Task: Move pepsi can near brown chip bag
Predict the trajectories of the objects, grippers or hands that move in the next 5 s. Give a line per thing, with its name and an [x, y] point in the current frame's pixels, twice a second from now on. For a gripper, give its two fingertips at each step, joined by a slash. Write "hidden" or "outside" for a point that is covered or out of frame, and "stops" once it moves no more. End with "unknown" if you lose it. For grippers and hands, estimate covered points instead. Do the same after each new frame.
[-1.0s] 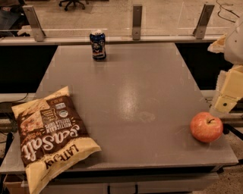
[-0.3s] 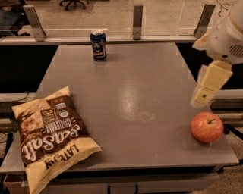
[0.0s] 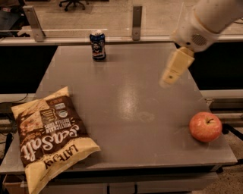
blue pepsi can: [98, 45] [98, 45] [98, 45] [98, 45] [98, 45] [98, 45] [98, 45] [99, 45] [101, 43] [94, 47] [82, 56]
robot gripper with yellow fingers: [163, 85]/[171, 37] [146, 75]/[156, 30] [132, 69]/[144, 27] [113, 62]/[127, 28] [101, 57]/[115, 29] [94, 53]/[106, 32] [86, 50]/[97, 34] [90, 46]/[94, 39] [93, 43]/[96, 38] [85, 49]/[89, 40] [73, 59]/[77, 46]

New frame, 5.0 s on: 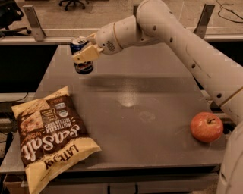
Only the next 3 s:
blue pepsi can: [82, 56] [77, 66] [76, 73] [77, 76] [81, 78] stops
robot gripper with yellow fingers: [73, 59]/[77, 46] [68, 70]/[72, 56] [66, 78]/[71, 62] [69, 84]/[73, 61] [73, 92]/[77, 52] [81, 87]/[88, 49] [101, 75]/[112, 42]

